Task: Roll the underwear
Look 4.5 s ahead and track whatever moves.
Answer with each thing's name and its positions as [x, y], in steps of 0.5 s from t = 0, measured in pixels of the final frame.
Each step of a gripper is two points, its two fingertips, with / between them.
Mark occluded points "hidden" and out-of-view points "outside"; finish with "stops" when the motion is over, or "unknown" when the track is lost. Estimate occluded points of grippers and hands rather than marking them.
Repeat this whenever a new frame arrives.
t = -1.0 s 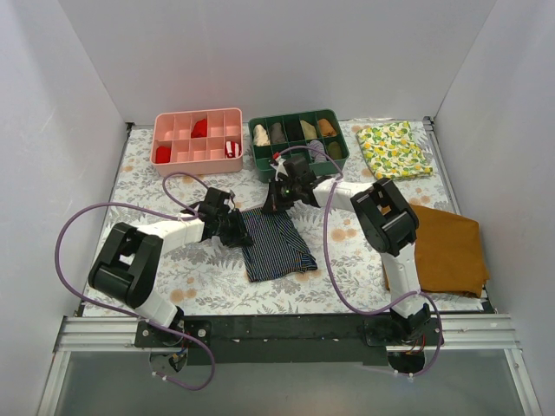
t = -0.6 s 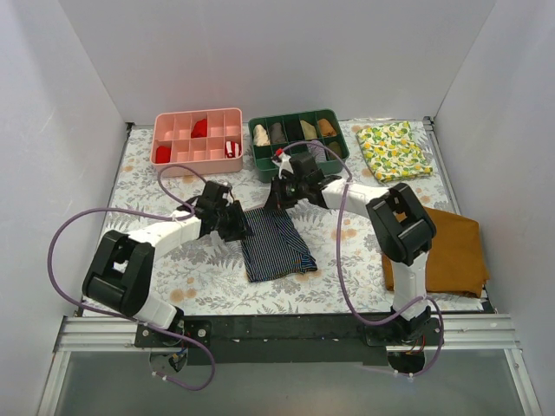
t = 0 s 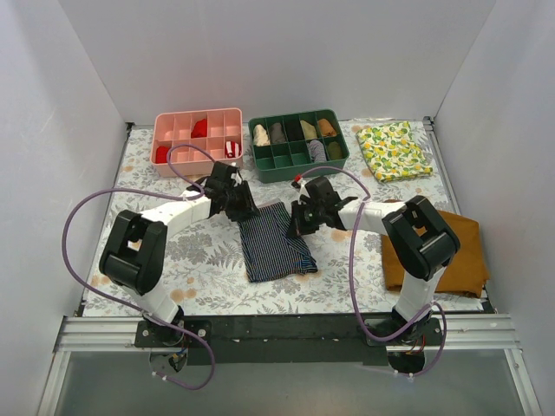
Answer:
navy striped underwear: [275, 244] [277, 244] [277, 244] [277, 244] [278, 246] [285, 254] [292, 257] stops
robot's left gripper: [251, 216]/[259, 213] [246, 224]/[253, 221] [244, 213]/[256, 209] [231, 219]/[257, 208] [220, 225]/[247, 213] [220, 230]/[247, 218] [237, 241]/[258, 232] [249, 233]/[260, 228] [248, 235]/[259, 230] [251, 234]/[257, 232]
robot's right gripper: [287, 235]/[287, 235] [292, 237]/[292, 237] [294, 229]/[297, 228] [274, 256]/[282, 253] [276, 261]/[285, 258] [287, 271]/[297, 267] [294, 273]/[304, 268] stops

